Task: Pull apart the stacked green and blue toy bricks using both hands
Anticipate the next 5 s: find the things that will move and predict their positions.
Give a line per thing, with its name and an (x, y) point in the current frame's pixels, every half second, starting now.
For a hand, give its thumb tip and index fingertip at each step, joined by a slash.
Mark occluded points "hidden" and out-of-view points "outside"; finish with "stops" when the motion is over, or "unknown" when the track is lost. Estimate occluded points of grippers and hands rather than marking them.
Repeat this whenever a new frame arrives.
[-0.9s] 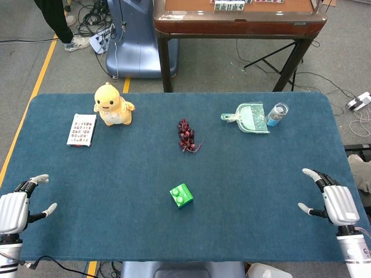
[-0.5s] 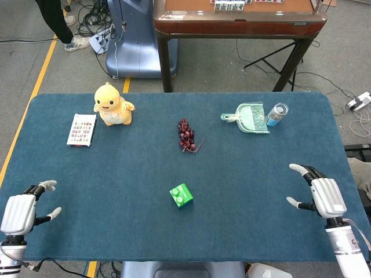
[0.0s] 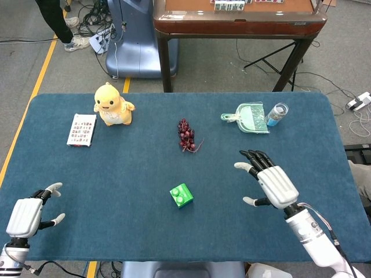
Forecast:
green toy brick: (181, 195) (181, 195) (181, 195) (181, 195) (181, 195) (183, 197) (190, 183) (201, 169) (198, 166) (186, 170) (178, 170)
blue toy brick: (182, 199) (182, 199) (182, 199) (182, 199) (182, 199) (183, 200) (188, 186) (196, 172) (192, 169) (180, 173) (172, 172)
left robot hand: (64, 215)/(61, 184) (62, 216)/(59, 185) (62, 214)/(58, 184) (64, 215)/(60, 185) (63, 218)/(59, 188) (66, 218)/(62, 188) (77, 211)/(73, 177) (106, 202)/(107, 166) (141, 196)/(146, 162) (157, 192)/(160, 158) (161, 190)/(163, 156)
right robot hand: (243, 199)/(235, 165) (217, 199)/(201, 164) (200, 207)/(181, 174) (195, 206)/(178, 173) (191, 207)/(178, 182) (190, 206)/(181, 185) (196, 193)/(189, 171) (206, 182)/(202, 156) (203, 180)/(199, 153) (192, 183)/(187, 156) (183, 183)/(179, 156)

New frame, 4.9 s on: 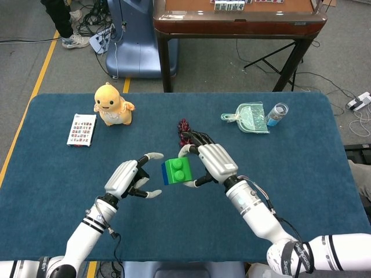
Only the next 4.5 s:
green toy brick: (179, 170) (175, 169) (173, 169) (172, 171) (172, 170) (174, 168) (189, 165) (217, 161) (235, 157) (239, 154)
blue toy brick: (173, 173) (169, 171) (167, 171) (165, 173) (164, 172) (163, 171) (163, 173) (169, 172) (181, 163) (191, 158)
left robot hand: (161, 191)/(163, 156) (162, 188)/(162, 155) (163, 186)/(161, 157) (164, 186)/(161, 160) (163, 185)/(160, 160) (161, 183)/(159, 159) (160, 184)/(158, 161) (159, 185)/(156, 153) (124, 183)/(117, 142) (65, 192)/(58, 156)
right robot hand: (184, 183)/(179, 156) (180, 182)/(177, 156) (178, 182)/(175, 156) (176, 183)/(174, 157) (176, 183)/(174, 157) (178, 181)/(177, 155) (193, 178)/(192, 153) (213, 173)/(214, 140) (234, 171)/(235, 131) (271, 180)/(273, 145)

